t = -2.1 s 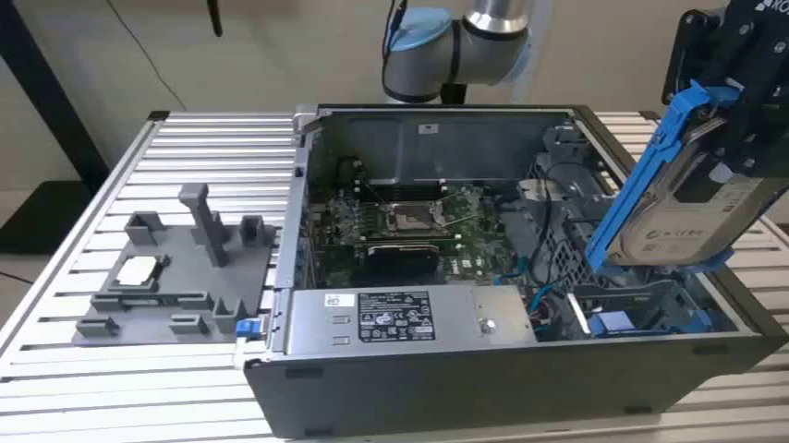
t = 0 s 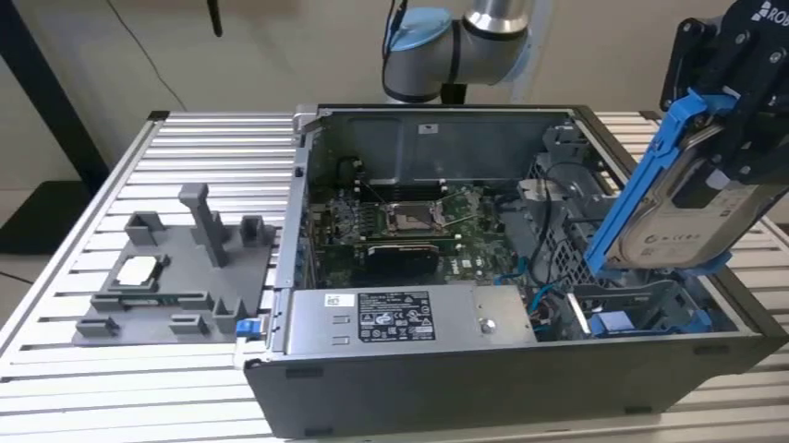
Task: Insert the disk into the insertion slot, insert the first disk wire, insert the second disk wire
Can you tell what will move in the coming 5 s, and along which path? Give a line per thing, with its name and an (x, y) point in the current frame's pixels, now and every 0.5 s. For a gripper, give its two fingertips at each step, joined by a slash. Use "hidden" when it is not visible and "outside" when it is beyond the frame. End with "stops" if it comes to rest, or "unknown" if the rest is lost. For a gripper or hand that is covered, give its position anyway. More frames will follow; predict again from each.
hard disk in blue caddy: (681, 192) (681, 203) (680, 212) (678, 218) (675, 221) (673, 223) (669, 226) (666, 230) (664, 235) (661, 240) (658, 245)
gripper: (665, 184)/(684, 205) (666, 193)/(684, 213) (667, 201)/(684, 222) (662, 209)/(679, 230) (661, 209)/(679, 230) (658, 212)/(674, 232) (656, 213)/(672, 234) (653, 215)/(669, 236) (654, 220)/(669, 241) (649, 225)/(664, 246) (647, 230)/(661, 251)

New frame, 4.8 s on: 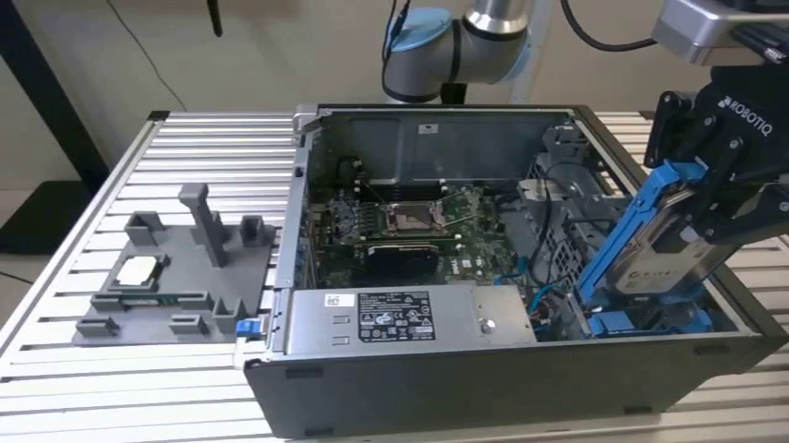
hard disk in blue caddy: (660, 242) (657, 248) (655, 252) (652, 257) (644, 280) (634, 303) (622, 319) stops
gripper: (648, 228)/(662, 249) (645, 233)/(660, 254) (644, 236)/(659, 257) (643, 240)/(657, 261) (639, 245)/(653, 266) (637, 241)/(656, 269) (640, 232)/(659, 260) (629, 218)/(646, 244) (617, 208)/(633, 232) stops

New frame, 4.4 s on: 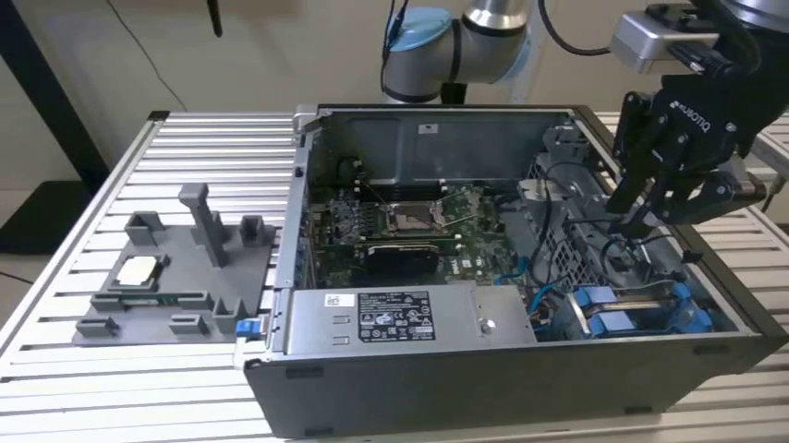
gripper: (615, 211)/(631, 235) (616, 213)/(633, 237) (615, 215)/(632, 239) (614, 216)/(626, 233) (611, 214)/(619, 226) (613, 217)/(619, 226) (617, 222)/(621, 230) (619, 226)/(624, 234) (625, 233)/(630, 241) (631, 239)/(636, 247) (634, 241)/(639, 249)

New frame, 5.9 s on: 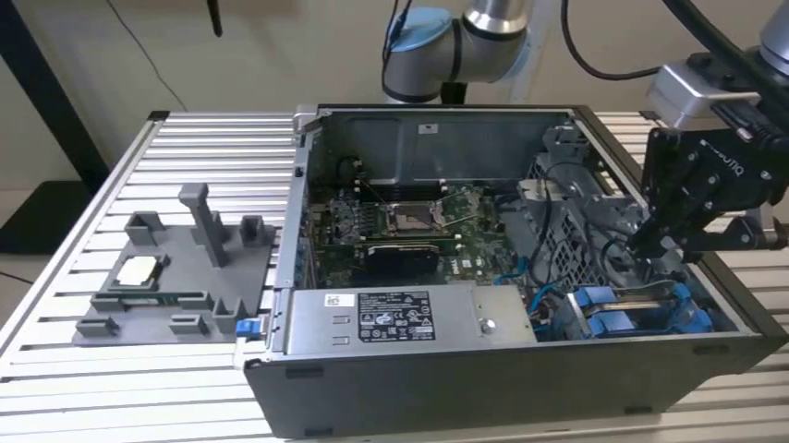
gripper: (641, 244)/(646, 252) (644, 252)/(649, 260) (647, 262)/(652, 270) (650, 268)/(655, 276) (652, 274)/(657, 282) stops

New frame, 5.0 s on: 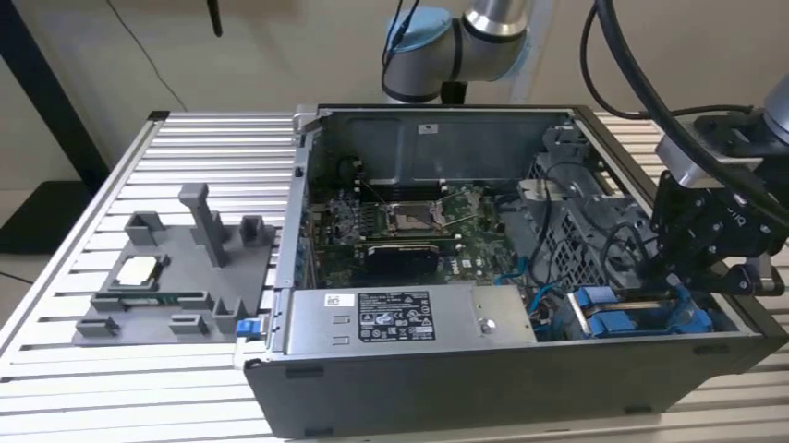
gripper: (649, 278)/(654, 286) (648, 280)/(652, 288) (646, 280)/(651, 290) (653, 266)/(662, 281) (662, 254)/(671, 269) (663, 253)/(672, 268) (664, 247)/(673, 261) (669, 242)/(678, 257) (679, 240)/(688, 254) (689, 240)/(698, 255) (692, 245)/(702, 259)

